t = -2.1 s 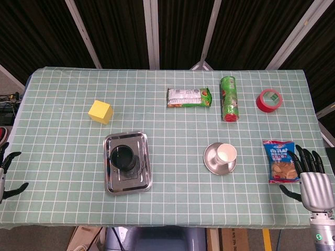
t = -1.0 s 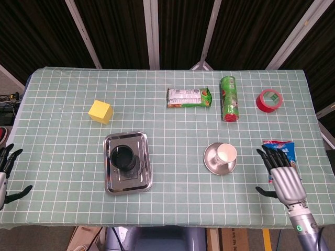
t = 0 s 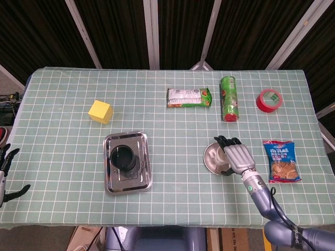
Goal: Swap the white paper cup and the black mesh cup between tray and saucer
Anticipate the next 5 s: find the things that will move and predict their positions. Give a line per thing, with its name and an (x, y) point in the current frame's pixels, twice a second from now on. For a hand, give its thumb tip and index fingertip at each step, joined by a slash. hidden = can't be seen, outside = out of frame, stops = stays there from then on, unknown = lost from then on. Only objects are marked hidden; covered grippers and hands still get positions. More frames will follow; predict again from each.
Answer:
white paper cup: (226, 154) (226, 155) (218, 149) (196, 131) (186, 132) stops
left robot hand: (30, 186)/(19, 150) (30, 185)/(19, 149) (29, 185)/(18, 149) (25, 182)/(12, 147) (25, 181)/(13, 146) (27, 181)/(15, 146) (43, 179)/(39, 143) (83, 176)/(91, 142) (113, 176)/(127, 144) (118, 174)/(133, 145) (116, 169)/(132, 144)
right robot hand: (221, 173)/(214, 138) (221, 166)/(216, 142) (213, 158)/(210, 140) (191, 140)/(189, 122) (184, 140)/(182, 121) (194, 141)/(189, 109) (251, 173)/(254, 136) (274, 196)/(281, 157) (277, 198)/(286, 160) stops

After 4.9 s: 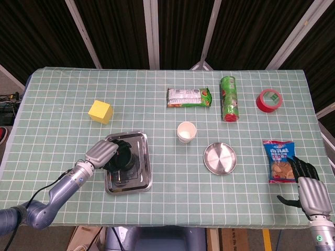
white paper cup: (186, 132) (186, 132) (186, 132) (186, 132) (186, 132) (186, 132) (186, 132) (186, 132) (187, 132) (175, 131) (146, 127)
black mesh cup: (122, 158) (128, 150) (155, 156) (170, 163) (173, 165) stops
left robot hand: (115, 170)/(131, 146) (121, 163)/(136, 137) (148, 168)/(165, 144) (166, 175)/(182, 152) (170, 179)/(187, 153) (167, 163)/(185, 132) (181, 148)/(192, 118) (188, 147)/(198, 120) (191, 144)/(198, 125) (180, 139)/(185, 126) (152, 136)/(157, 121)
right robot hand: (277, 196)/(287, 158) (277, 195)/(288, 157) (277, 194)/(289, 157) (280, 194)/(293, 157) (282, 194)/(295, 157) (287, 194)/(300, 157) (292, 193)/(307, 158) (294, 192)/(310, 157) stops

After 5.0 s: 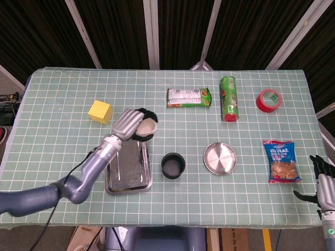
white paper cup: (146, 127) (121, 150) stops
black mesh cup: (173, 166) (173, 166) (173, 166) (173, 166) (173, 166) (173, 166) (174, 166) (186, 162) (216, 151) (230, 152) (228, 154)
left robot hand: (152, 136)/(157, 121) (127, 155)/(132, 141) (128, 165)/(139, 140) (80, 167)/(80, 137) (57, 174)/(54, 143) (48, 175)/(43, 144) (47, 173)/(39, 142) (45, 172)/(37, 141) stops
right robot hand: (294, 191)/(310, 156) (293, 192)/(309, 157) (294, 192)/(311, 157) (273, 189)/(281, 152) (221, 187)/(213, 151) (184, 185)/(167, 150) (173, 181)/(159, 152) (185, 174)/(174, 151) (213, 161)/(205, 138) (227, 163)/(219, 139) (227, 165)/(218, 140)

